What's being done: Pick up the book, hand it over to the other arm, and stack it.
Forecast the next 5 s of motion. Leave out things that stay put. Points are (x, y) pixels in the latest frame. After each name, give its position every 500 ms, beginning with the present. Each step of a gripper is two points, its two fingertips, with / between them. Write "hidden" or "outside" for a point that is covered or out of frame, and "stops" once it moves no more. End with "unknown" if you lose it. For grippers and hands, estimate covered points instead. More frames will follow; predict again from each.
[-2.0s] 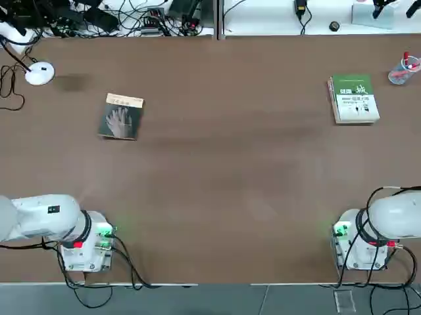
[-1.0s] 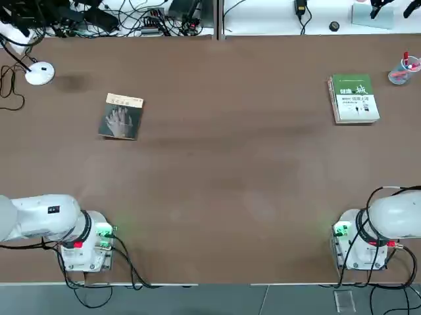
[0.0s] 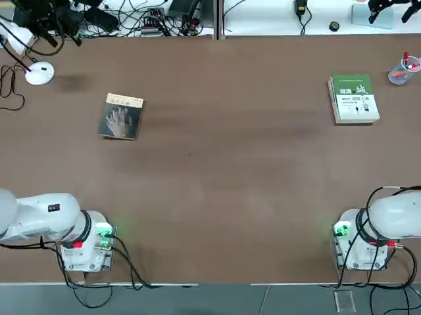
left gripper: (56, 47)/(80, 45) (63, 58)/(83, 57) (69, 67)/(88, 66) (75, 76)/(94, 75) (81, 85)/(99, 83) (86, 89)/(102, 87) (90, 93)/(106, 91) (95, 97)/(109, 95) (97, 100)/(110, 97) (100, 102)/(112, 99) (102, 104)/(113, 100)

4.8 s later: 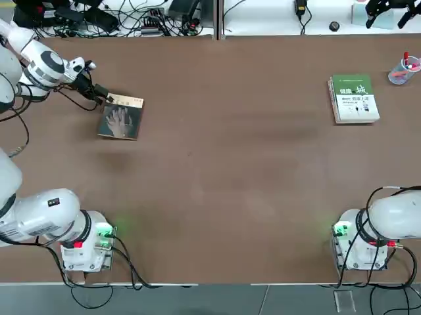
left gripper: (101, 104)/(113, 100) (103, 104)/(114, 100) (105, 104)/(115, 100) (107, 104)/(118, 100) (110, 105)/(120, 100) (112, 105)/(120, 100) (114, 105)/(120, 101) stops

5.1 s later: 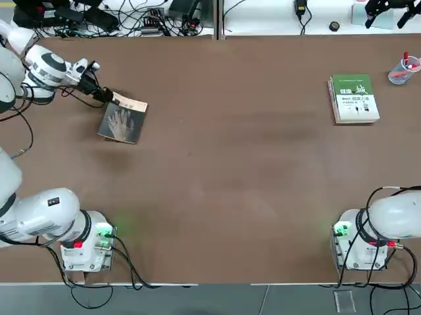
dark book with hand cover: (123, 117) (122, 114) (125, 105) (135, 93) (155, 78) (175, 63) (198, 60) (218, 59) (234, 57) (248, 61) (257, 66)
left gripper: (117, 105)/(120, 103) (115, 98)/(118, 96) (118, 88)/(121, 87) (128, 76)/(131, 74) (147, 60)/(149, 57) (165, 44)/(167, 41) (188, 40)/(189, 38) (208, 40)/(209, 37) (222, 39)/(223, 36) (236, 43)/(237, 40) (244, 48)/(246, 45)
right gripper: (368, 28)/(399, 28) (368, 28)/(399, 28) (368, 28)/(399, 28) (368, 28)/(399, 28) (368, 28)/(399, 28) (368, 28)/(399, 28) (367, 28)/(399, 28) (363, 29)/(394, 29) (354, 28)/(383, 31) (351, 25)/(375, 31) (351, 23)/(368, 32)

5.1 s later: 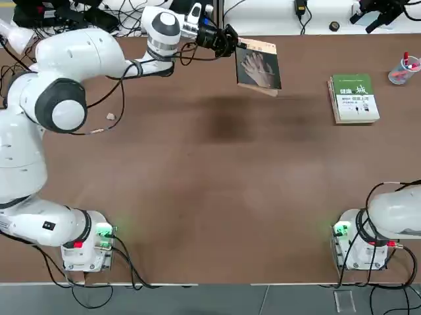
dark book with hand cover: (258, 66) (259, 64) (261, 64) (264, 64) (269, 68) (271, 69) (273, 66) (274, 64) stops
left gripper: (245, 49)/(247, 46) (246, 47)/(247, 45) (248, 45)/(249, 43) (251, 47)/(252, 44) (256, 50)/(257, 47) (258, 51)/(259, 49) (259, 48)/(260, 46) (260, 47)/(261, 44) stops
right gripper: (351, 22)/(367, 32) (356, 18)/(366, 30) (351, 21)/(357, 35) (341, 25)/(341, 41) (334, 32)/(331, 51) (329, 39)/(326, 59) (321, 42)/(317, 63) (315, 43)/(310, 65) (309, 45)/(305, 68) (307, 44)/(302, 67) (302, 46)/(298, 69)

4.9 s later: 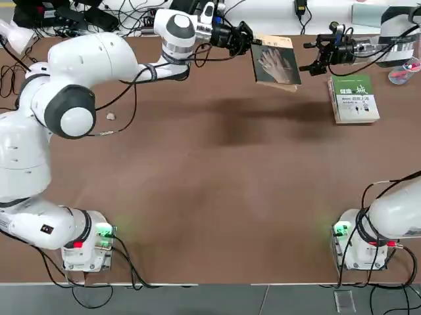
dark book with hand cover: (276, 62) (276, 62) (276, 62) (276, 61) (276, 60) (276, 60) (281, 61) (289, 61) (302, 61) (319, 65) (335, 69)
left gripper: (261, 45)/(262, 43) (261, 45)/(262, 43) (261, 45)/(262, 43) (261, 45)/(262, 42) (261, 45)/(262, 43) (259, 48)/(263, 39) (254, 48)/(261, 31) (248, 44)/(257, 22) (224, 33)/(236, 15) (189, 33)/(201, 16) (156, 32)/(169, 17)
right gripper: (303, 46)/(299, 69) (297, 47)/(293, 70) (294, 50)/(292, 69) (290, 54)/(291, 67) (288, 58)/(290, 63) (288, 59)/(289, 62) (295, 58)/(296, 61) (304, 56)/(305, 60) (316, 56)/(317, 59) (334, 58)/(335, 61) (349, 62)/(350, 65)

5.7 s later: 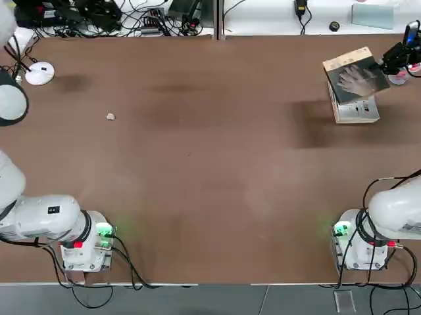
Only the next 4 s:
dark book with hand cover: (356, 75) (364, 82) (366, 86) (369, 87) (370, 88) (369, 90) (368, 90) (367, 91) (365, 93)
left gripper: (109, 30)/(124, 18) (81, 34)/(104, 29) (69, 39)/(95, 38) (71, 50)/(97, 53) (70, 58)/(96, 61) (62, 56)/(90, 58) (46, 47)/(75, 49) (39, 43)/(70, 45) (39, 43)/(70, 45)
right gripper: (370, 67)/(371, 70) (377, 73)/(378, 76) (379, 79)/(380, 81) (382, 81)/(383, 83) (383, 82)/(385, 85) (382, 84)/(383, 87) (381, 84)/(382, 87) (380, 85)/(381, 88) (378, 87)/(379, 90)

